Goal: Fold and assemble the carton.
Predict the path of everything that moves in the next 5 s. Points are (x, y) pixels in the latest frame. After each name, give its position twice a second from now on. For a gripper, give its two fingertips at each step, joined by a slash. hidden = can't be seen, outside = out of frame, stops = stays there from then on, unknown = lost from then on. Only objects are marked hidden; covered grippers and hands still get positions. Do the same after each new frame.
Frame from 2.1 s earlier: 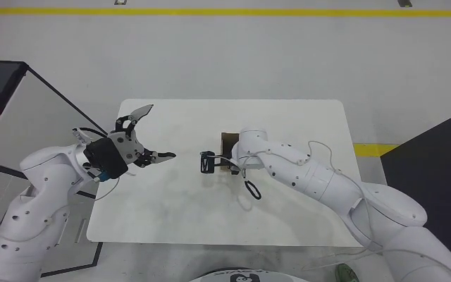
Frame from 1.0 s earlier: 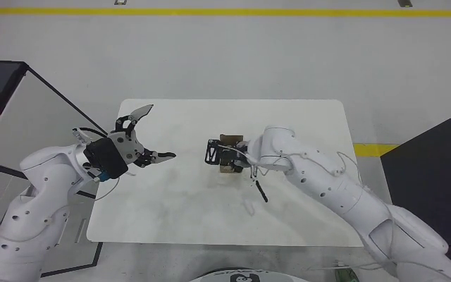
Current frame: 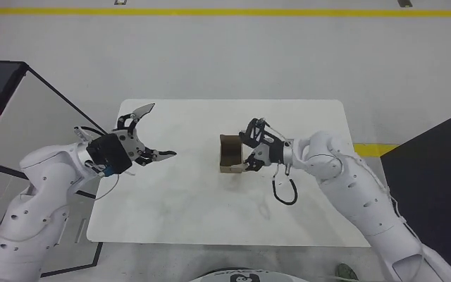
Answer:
robot's left gripper: (150, 101)/(176, 156) (165, 106)/(181, 145) (205, 147)/(205, 147) (207, 151)/(207, 152) (223, 153)/(223, 154) (223, 149)/(223, 150) (223, 146)/(223, 146) (226, 149)/(227, 149) stops
robot's right gripper: (230, 172)/(243, 135) (246, 155)/(253, 137) (253, 143)/(253, 143) (250, 148)/(250, 148) (242, 149)/(242, 149) (241, 148)/(242, 148) (240, 148)/(240, 148) (238, 149)/(238, 149) stops

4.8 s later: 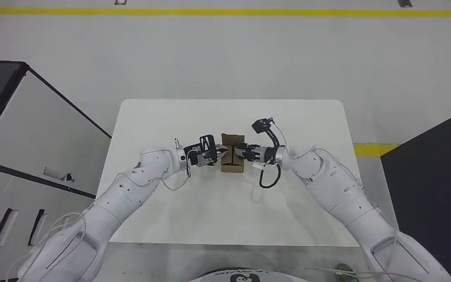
robot's left gripper: (228, 150)/(228, 150) (230, 151)/(230, 152) (231, 151)/(231, 151) (230, 151)/(230, 151) (230, 151)/(230, 151) (229, 150)/(229, 151) (229, 150)/(229, 150) (229, 149)/(229, 150) (228, 142)/(230, 151) (230, 132)/(234, 174) (221, 133)/(229, 175)
robot's right gripper: (235, 151)/(235, 151) (235, 149)/(236, 149) (235, 150)/(236, 150) (235, 150)/(235, 149) (234, 151)/(234, 150) (234, 151)/(234, 151) (233, 150)/(234, 150) (233, 151)/(234, 151) (234, 149)/(240, 146) (254, 150)/(262, 143) (261, 143)/(264, 141)

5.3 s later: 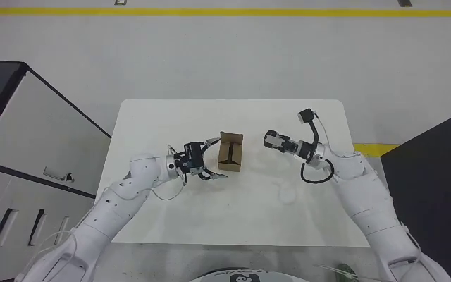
robot's left gripper: (218, 136)/(227, 178) (214, 149)/(223, 180) (225, 174)/(225, 175) (227, 170)/(227, 170) (228, 170)/(228, 170) (225, 165)/(225, 165) (219, 156)/(220, 156) (221, 159)/(221, 160) (220, 156)/(220, 156) (221, 158)/(221, 159) (218, 153)/(218, 154)
robot's right gripper: (265, 139)/(265, 138) (269, 136)/(265, 139) (266, 136)/(262, 141) (263, 119)/(256, 129) (246, 114)/(244, 124) (241, 121)/(240, 131) (240, 129)/(240, 140) (240, 134)/(242, 143) (238, 138)/(242, 146) (238, 139)/(244, 146) (240, 138)/(246, 144)

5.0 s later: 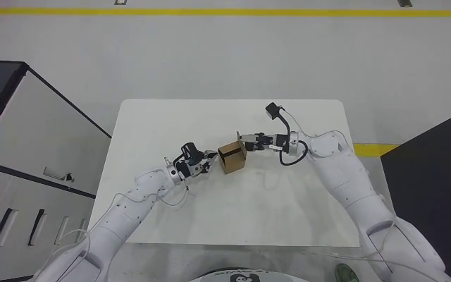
robot's left gripper: (218, 153)/(218, 154) (224, 155)/(224, 155) (221, 154)/(221, 154) (219, 154)/(220, 155) (220, 156)/(220, 156) (219, 155)/(219, 155) (221, 156)/(221, 156) (224, 158)/(224, 159) (224, 158)/(224, 158) (216, 146)/(227, 172) (218, 149)/(227, 169)
robot's right gripper: (240, 138)/(246, 144) (239, 140)/(246, 146) (239, 140)/(248, 146) (238, 140)/(251, 143) (238, 138)/(257, 139) (240, 135)/(261, 136) (243, 139)/(258, 137) (243, 141)/(254, 139) (240, 143)/(252, 140) (239, 145)/(249, 142) (238, 146)/(246, 143)

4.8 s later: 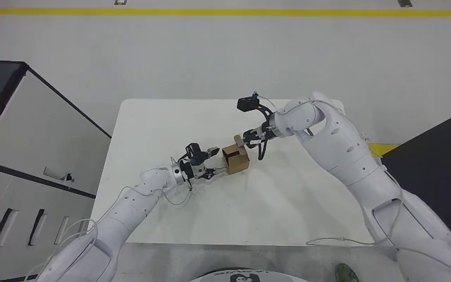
robot's left gripper: (217, 147)/(227, 171) (222, 153)/(226, 164) (224, 159)/(224, 159) stops
robot's right gripper: (238, 145)/(247, 142) (237, 148)/(244, 145) (237, 148)/(241, 146) (235, 151)/(242, 148) (238, 151)/(241, 149) (240, 150)/(240, 150) (238, 151)/(238, 151) (236, 152)/(236, 152) stops

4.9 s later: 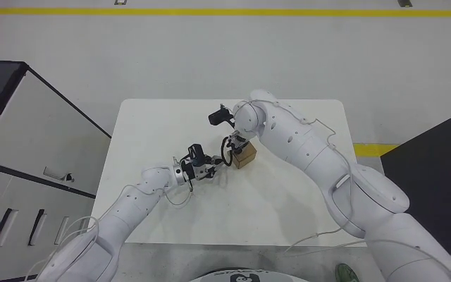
robot's left gripper: (226, 161)/(226, 161) (226, 160)/(226, 160) (226, 160)/(226, 160) (227, 160)/(227, 160) (227, 159)/(227, 159) (227, 154)/(230, 163) (220, 144)/(231, 179) (220, 141)/(234, 175) (220, 138)/(236, 171) (221, 136)/(239, 168) (221, 135)/(240, 164)
robot's right gripper: (233, 151)/(234, 150) (234, 152)/(235, 152) (234, 149)/(234, 149) (235, 149)/(236, 149) (235, 150)/(236, 150) (227, 140)/(241, 135) (233, 124)/(256, 125) (258, 132)/(265, 131) (273, 133)/(271, 132) (288, 133)/(280, 134) (288, 133)/(280, 134)

